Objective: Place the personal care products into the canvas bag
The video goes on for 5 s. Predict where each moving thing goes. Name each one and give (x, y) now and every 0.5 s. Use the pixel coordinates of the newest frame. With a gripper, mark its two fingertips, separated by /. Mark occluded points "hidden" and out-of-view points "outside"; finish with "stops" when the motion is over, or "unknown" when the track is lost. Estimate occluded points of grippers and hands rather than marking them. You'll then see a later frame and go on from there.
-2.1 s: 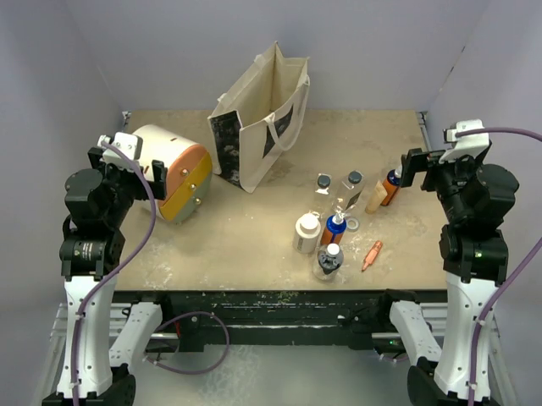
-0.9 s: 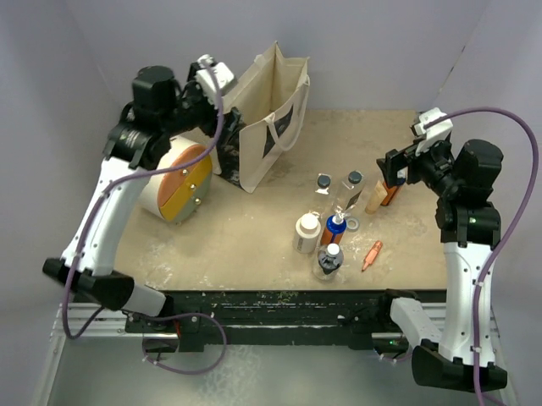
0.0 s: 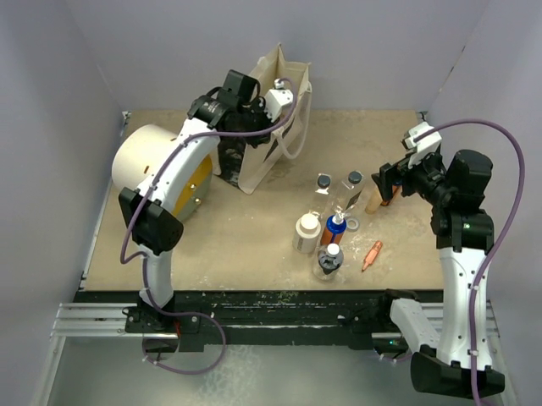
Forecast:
canvas tote bag: (261, 124) (259, 164) (260, 171) (260, 176) stops
clear square bottle with dark cap: (348, 193) (348, 193) (348, 193) (348, 193) (348, 193) (348, 193) (348, 194) (349, 173) (331, 138) (289, 131) (265, 147)
robot's left gripper: (270, 141)/(270, 141) (262, 170)/(262, 170) (252, 198)/(256, 205) (253, 196)/(258, 219) (251, 187)/(256, 217) (239, 172)/(250, 206) (236, 169)/(248, 202) (235, 162)/(246, 197) (210, 157)/(219, 194) (217, 161)/(218, 194) (224, 184)/(223, 189)
robot's right gripper: (374, 174)/(406, 154) (368, 179)/(397, 160) (354, 186)/(379, 167) (343, 184)/(367, 165) (342, 189)/(363, 170) (341, 195)/(359, 177) (342, 195)/(357, 178) (347, 168)/(364, 148) (330, 137)/(347, 109) (282, 128)/(291, 96) (261, 145)/(264, 118)

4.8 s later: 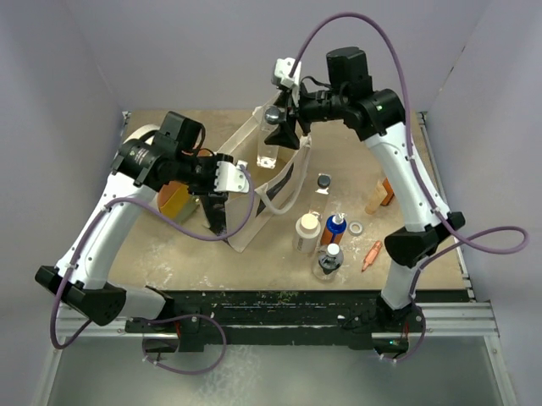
canvas tote bag: (260, 176) (260, 177) (260, 183) (260, 187) stops
clear square bottle with dark cap: (269, 138) (257, 164) (242, 193) (240, 218) (240, 223) (240, 227) stops
robot's left gripper: (223, 175)/(221, 189) (222, 197)/(222, 197) (226, 204)/(226, 204) (225, 207)/(225, 207) (224, 209)/(224, 209) (223, 212)/(223, 212) (223, 213)/(221, 218) (222, 211)/(218, 221) (219, 209)/(214, 223) stops
robot's right gripper: (265, 138)/(270, 110) (253, 167)/(250, 141) (241, 202)/(228, 178) (242, 224)/(225, 204) (240, 230)/(222, 210) (239, 236)/(222, 217) (239, 236)/(224, 217) (242, 234)/(227, 215) (243, 233)/(228, 214) (243, 231)/(225, 206) (239, 222)/(222, 194)

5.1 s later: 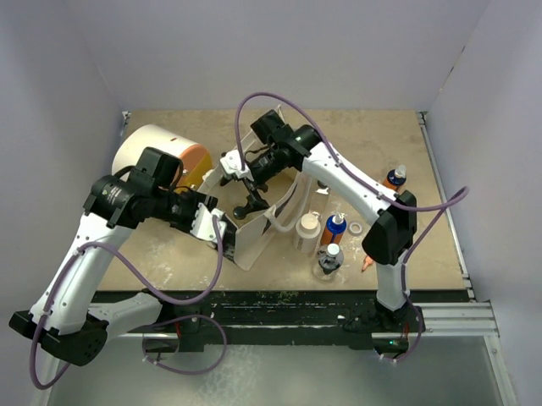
white bottle with cream cap: (307, 233) (307, 233) (307, 233) (307, 233) (307, 233) (307, 233) (307, 233) (307, 233) (307, 233) (307, 229) (302, 214)
robot's left gripper: (216, 209)/(211, 224) (220, 202)/(215, 223) (236, 163)/(239, 186) (292, 178)/(289, 206) (320, 215)/(310, 240) (319, 217)/(310, 242) (313, 218)/(307, 237) (313, 220)/(308, 238) (314, 223)/(309, 237) (311, 217)/(305, 234) (302, 197)/(296, 218)
robot's right gripper: (238, 215)/(221, 186) (246, 185)/(235, 151) (300, 163)/(308, 129) (360, 165)/(385, 144) (379, 165)/(409, 154) (379, 164)/(408, 153) (378, 164)/(406, 152) (376, 165)/(404, 153) stops

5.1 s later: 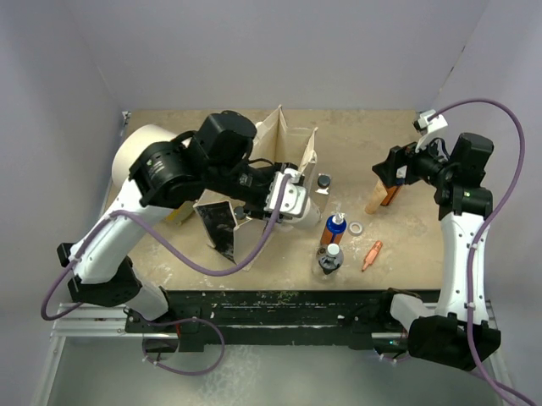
white bottle with cream cap: (301, 211) (278, 170) (268, 159) (266, 177) (265, 195) (262, 204) (259, 212) (257, 216) (256, 219) stops
robot's left gripper: (300, 193)/(294, 215) (280, 149)/(282, 171) (270, 127)/(278, 145) (271, 156)/(279, 170) (271, 175)/(277, 189) (264, 190)/(269, 203) (261, 195)/(266, 208) (259, 199)/(264, 212) (258, 202)/(262, 215) (257, 203)/(262, 217) (257, 197)/(263, 216)
robot's right gripper: (374, 166)/(401, 154) (374, 166)/(401, 154) (370, 166)/(395, 153) (368, 166)/(392, 153) (367, 167)/(390, 153) (367, 166)/(390, 152) (367, 167)/(389, 152) (367, 167)/(390, 152) (367, 167)/(390, 152) (366, 169)/(388, 154) (366, 172)/(388, 156)

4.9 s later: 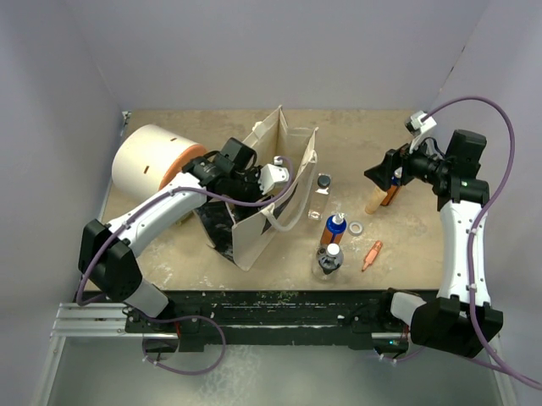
silver bottle with white cap: (329, 262) (329, 262) (329, 262) (329, 262) (329, 262) (329, 262) (329, 262) (327, 262) (319, 264) (317, 240) (298, 184)
robot's left gripper: (257, 200)/(262, 218) (255, 178)/(264, 205) (250, 143)/(265, 176) (289, 155)/(296, 193) (334, 217)/(327, 251) (336, 237)/(328, 267) (337, 246)/(332, 265) (336, 252)/(333, 261) (328, 254)/(324, 264) (327, 230)/(323, 242) (310, 168)/(310, 182)
robot's right gripper: (366, 171)/(388, 156) (366, 172)/(388, 157) (367, 172)/(390, 157) (372, 171)/(398, 156) (377, 170)/(405, 155) (379, 173)/(409, 158) stops

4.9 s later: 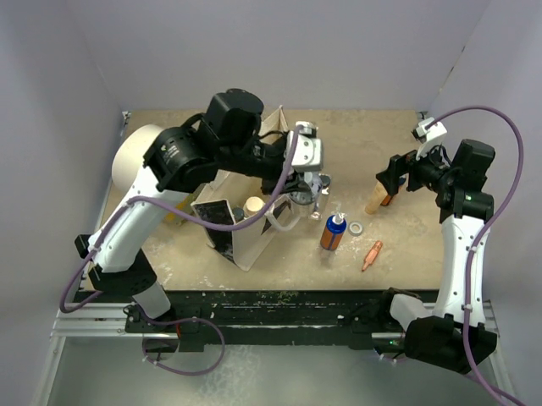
silver bottle with white cap: (302, 188) (275, 157) (266, 153) (277, 171) (278, 188) (274, 196) (272, 202) (270, 207) stops
robot's left gripper: (313, 174)/(312, 188) (280, 128)/(285, 140) (272, 124)/(278, 134) (284, 150)/(289, 158) (280, 177)/(283, 185) (277, 181)/(280, 189) (273, 187)/(276, 195) (273, 196)/(275, 204) (275, 195)/(278, 206) (273, 177)/(280, 203) (263, 147)/(275, 177)
robot's right gripper: (378, 174)/(406, 160) (378, 174)/(406, 160) (378, 174)/(405, 160) (376, 175)/(404, 160) (375, 175)/(402, 161) (375, 176)/(402, 161) (375, 176)/(402, 161) (375, 176)/(402, 161) (375, 176)/(402, 161) (375, 176)/(402, 161) (367, 176)/(390, 158)

